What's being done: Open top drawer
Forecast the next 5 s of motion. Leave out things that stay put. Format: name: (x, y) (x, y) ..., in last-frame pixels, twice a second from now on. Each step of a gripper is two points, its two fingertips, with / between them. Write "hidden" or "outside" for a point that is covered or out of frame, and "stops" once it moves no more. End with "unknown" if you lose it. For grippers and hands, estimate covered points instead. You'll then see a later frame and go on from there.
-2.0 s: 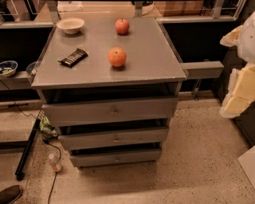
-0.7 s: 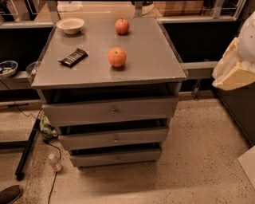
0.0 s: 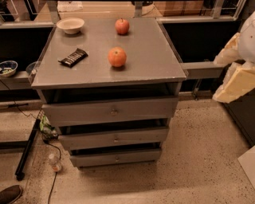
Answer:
robot gripper: (215, 63)/(215, 98) (220, 45)/(224, 113) (222, 41)/(226, 116) (214, 45)/(219, 116) (205, 51)/(210, 114) (199, 58)/(204, 118) (196, 63)/(201, 122) (187, 72)/(191, 127) (175, 78)/(179, 129) (171, 81)/(175, 130) (167, 84)/(170, 131)

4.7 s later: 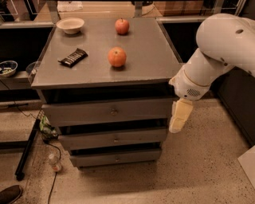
robot gripper: (169, 82)/(173, 131) (166, 85)/(169, 131) (163, 88)/(164, 131) (160, 90)/(159, 131) (157, 93)/(154, 131) (155, 92)/(152, 128) (154, 91)/(150, 126) (153, 91)/(148, 125) (152, 93)/(147, 127) (151, 95)/(147, 128) (152, 99)/(151, 132)

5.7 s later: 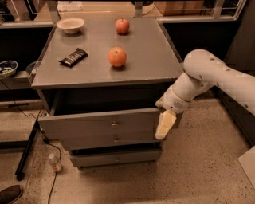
grey top drawer: (112, 112) (112, 112) (112, 112) (112, 112) (112, 112) (112, 112) (112, 112) (112, 114) (112, 117) stops
robot gripper: (156, 104)/(159, 137) (157, 105)/(161, 139) (156, 105)/(159, 139) (154, 104)/(156, 138) (152, 104)/(153, 138) (150, 105)/(150, 140) (149, 106)/(149, 141) (153, 110)/(157, 146) (157, 114)/(164, 151) (156, 114)/(162, 151) (156, 113)/(160, 149)

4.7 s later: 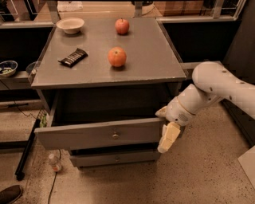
grey top drawer: (112, 117) (112, 117) (112, 117) (112, 117) (112, 117) (112, 118) (112, 122) (112, 126) (111, 127) (112, 129) (113, 131)
robot gripper: (156, 114)/(161, 151) (155, 112)/(159, 149) (155, 111)/(157, 148) (153, 111)/(156, 148) (151, 114)/(153, 148) (149, 117)/(151, 145) (148, 124)/(149, 135) (149, 132)/(151, 143) (151, 135)/(154, 144) (154, 138)/(158, 146) (158, 143)/(162, 151)

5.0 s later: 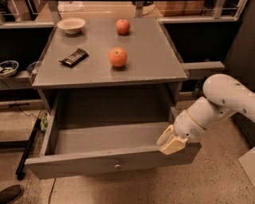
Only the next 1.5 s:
robot gripper: (158, 143)/(162, 151) (159, 146)/(163, 153) (159, 146)/(163, 153) (161, 144)/(166, 162)

